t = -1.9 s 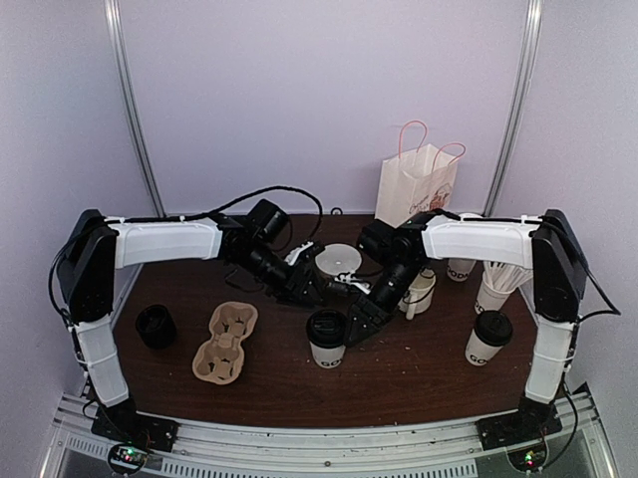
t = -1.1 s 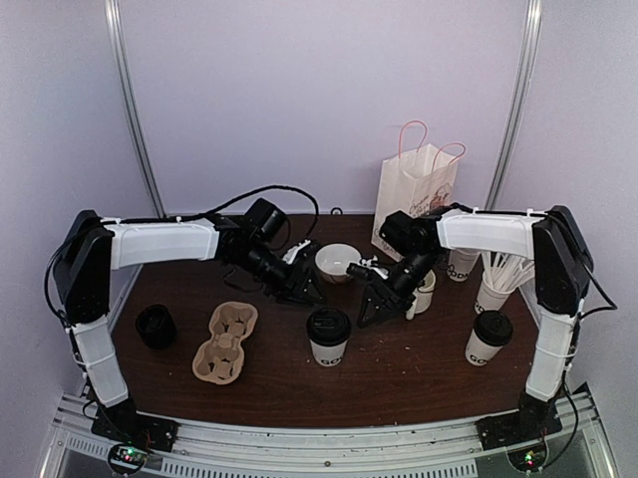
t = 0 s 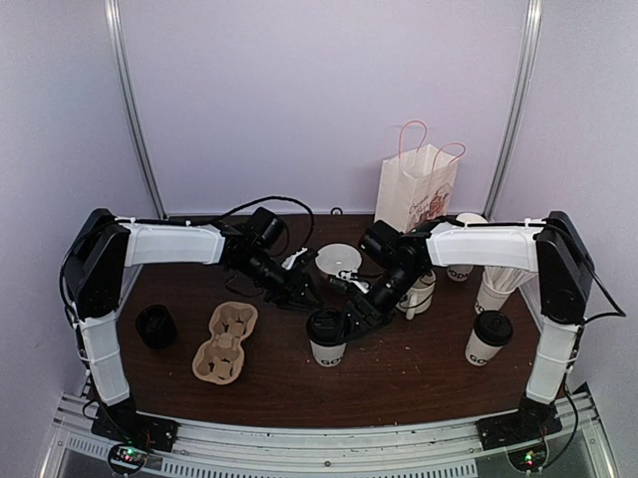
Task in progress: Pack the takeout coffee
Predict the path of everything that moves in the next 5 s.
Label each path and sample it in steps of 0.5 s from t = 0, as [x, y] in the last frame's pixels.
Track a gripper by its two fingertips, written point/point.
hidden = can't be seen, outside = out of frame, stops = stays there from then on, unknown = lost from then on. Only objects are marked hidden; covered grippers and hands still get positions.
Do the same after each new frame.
robot's left gripper: [314, 310]/[322, 307] [304, 328]/[312, 325] [295, 324]/[306, 323] [294, 304]/[308, 303] [306, 305]/[318, 301] [312, 312]/[320, 309] [317, 299]/[329, 295] [288, 246]/[310, 247] [231, 231]/[263, 232] [238, 237]/[268, 237] [242, 242]/[272, 241]
robot's right gripper: [338, 341]/[354, 337] [339, 344]/[355, 340] [340, 341]/[355, 335] [345, 318]/[358, 310] [346, 322]/[360, 311] [343, 326]/[356, 317] [339, 313]/[350, 302] [354, 314]/[354, 283] [345, 339]/[337, 301] [335, 336]/[328, 301] [333, 338]/[327, 309]

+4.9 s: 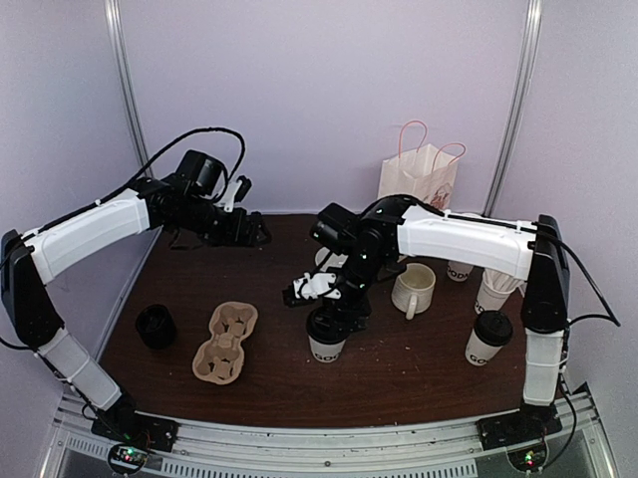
white coffee cup with black lid: [326, 335] [350, 324] [396, 323] [445, 319] [460, 313] stops
white paper bag with orange handles: [414, 201] [414, 201] [414, 201] [414, 201] [414, 201] [414, 201] [414, 201] [413, 201] [408, 199] [412, 180] [410, 168]
robot's left gripper: [240, 239]/[270, 240] [242, 243]/[272, 242] [247, 244]/[276, 243] [250, 237]/[281, 234] [250, 237]/[281, 235] [251, 243]/[281, 240] [249, 239]/[279, 237] [256, 234]/[278, 231] [256, 233]/[277, 229] [258, 243]/[278, 239] [252, 244]/[274, 241]
robot's right gripper: [333, 339]/[326, 307] [339, 336]/[334, 307] [405, 313]/[404, 286] [447, 315]/[451, 291] [460, 304]/[468, 283] [459, 309]/[467, 284] [443, 242]/[457, 220] [453, 175]/[467, 167] [448, 151]/[448, 151] [448, 117]/[448, 117] [438, 98]/[438, 98]

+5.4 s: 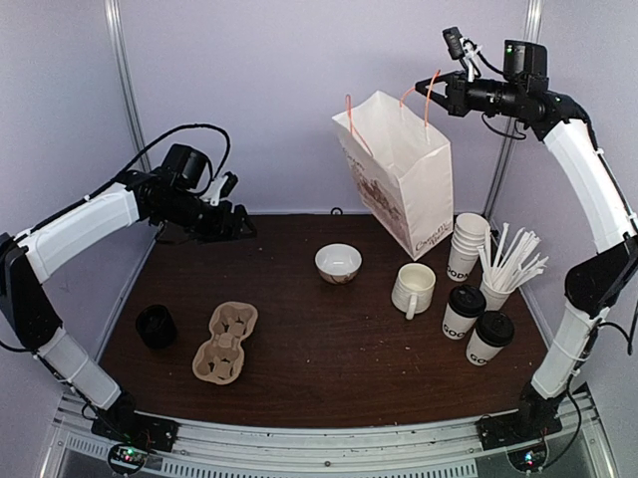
white paper bag with orange handles: [399, 174] [350, 243] [356, 301] [368, 295] stops
brown cardboard cup carrier: [225, 343] [225, 343] [225, 343] [225, 343] [225, 343] [225, 343] [225, 343] [225, 343] [225, 343] [232, 257] [256, 181]
robot's left gripper: [231, 236]/[256, 234] [203, 227]/[230, 225] [203, 240]/[230, 239] [197, 268]/[220, 269] [202, 316]/[227, 323] [211, 335]/[234, 340] [217, 339]/[238, 343] [219, 341]/[236, 345] [220, 342]/[234, 345] [224, 277]/[238, 279] [246, 161]/[259, 162]
robot's right gripper: [416, 88]/[416, 88] [369, 145]/[369, 145] [348, 215]/[347, 212] [383, 206]/[382, 198] [394, 210]/[398, 199] [414, 200]/[422, 185] [414, 203]/[422, 188] [413, 207]/[421, 193] [415, 205]/[423, 191] [424, 212]/[432, 194] [396, 230]/[401, 224]

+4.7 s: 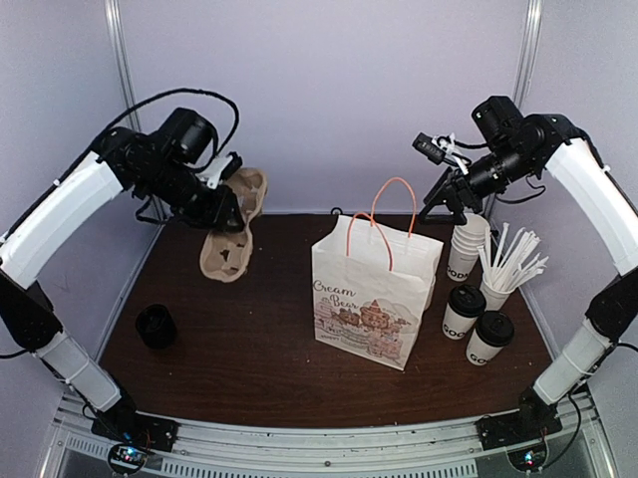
white paper bag with orange handles: [374, 293] [368, 295] [356, 302] [347, 309] [346, 310] [347, 304] [363, 296] [374, 287] stops
brown cardboard cup carrier: [234, 225] [267, 159] [290, 154] [299, 163] [296, 156] [294, 156] [319, 164] [315, 158] [314, 161] stops
robot's left gripper: [228, 226]/[242, 229] [260, 143]/[271, 145] [287, 164]/[292, 168] [292, 167]/[294, 172] [284, 157]/[286, 162] [285, 158]/[287, 165] [315, 167]/[316, 175] [307, 160]/[309, 169] [306, 163]/[308, 171] stops
robot's right gripper: [418, 221]/[426, 204] [391, 231]/[392, 229] [360, 239]/[360, 239] [353, 248]/[353, 248] [352, 238]/[352, 238] [348, 253]/[342, 248] [372, 229]/[369, 220] [370, 230]/[374, 219] [379, 231]/[382, 226] [381, 226]/[388, 220] [385, 217]/[389, 215]

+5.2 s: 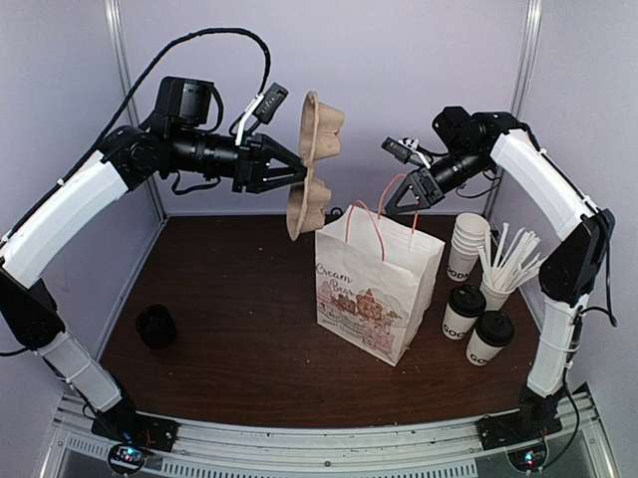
white paper bag with orange handles: [376, 286] [376, 286] [364, 288] [353, 311] [353, 318] [356, 320] [346, 316] [337, 311] [337, 313] [334, 318] [320, 323]
brown cardboard cup carrier: [314, 165] [312, 168] [300, 170] [315, 167] [345, 193] [352, 232] [337, 272] [329, 289] [331, 296] [331, 302] [324, 308]
robot's left gripper: [306, 168]/[309, 175] [304, 170]/[307, 177] [293, 175]/[297, 184] [297, 162]/[298, 172] [342, 192]/[341, 200] [346, 242]/[345, 252] [329, 290]/[330, 301] [323, 296]/[326, 307] [324, 302]/[328, 313] [324, 306]/[329, 318] [304, 321]/[309, 334]
robot's right gripper: [388, 212]/[392, 210] [388, 227]/[393, 224] [376, 234]/[376, 234] [353, 250]/[353, 250] [351, 254]/[351, 254] [352, 256]/[352, 256] [353, 258]/[352, 250] [398, 215]/[393, 208] [413, 244]/[408, 237] [414, 298]/[416, 289] [387, 325]/[386, 314]

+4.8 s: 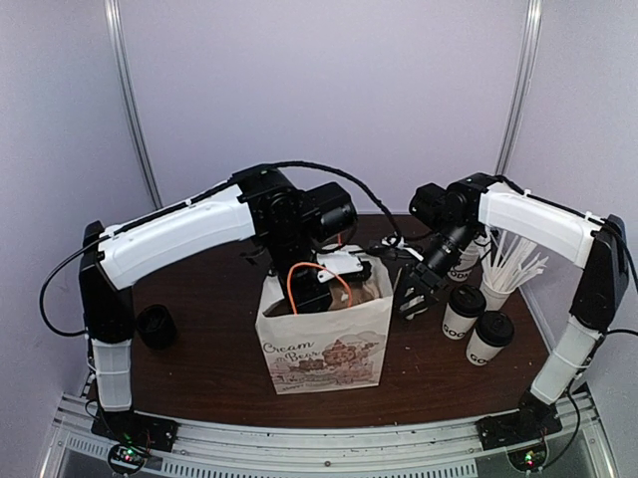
white paper bag with orange handles: [325, 321] [313, 327] [313, 329] [313, 329] [300, 340] [292, 351] [292, 354] [286, 319] [283, 294] [286, 305] [290, 313]
brown cardboard cup carrier: [324, 308] hidden hidden hidden hidden hidden hidden [276, 309] [273, 295] [274, 310] [286, 323]
robot's left gripper: [313, 310]/[318, 323] [298, 323]/[304, 338] [292, 341]/[299, 357] [290, 335]/[299, 357] [295, 294]/[306, 323] [286, 251]/[292, 280] [241, 233]/[254, 262] [276, 226]/[276, 226] [272, 231]/[272, 232] [275, 241]/[275, 242] [286, 237]/[286, 238]
robot's right gripper: [395, 317]/[395, 306] [387, 325]/[386, 314] [387, 325]/[386, 314] [388, 323]/[387, 312] [394, 309]/[391, 297] [405, 298]/[403, 288] [411, 297]/[410, 285] [411, 298]/[410, 286] [406, 297]/[406, 287] [408, 298]/[408, 284] [441, 267]/[454, 241]

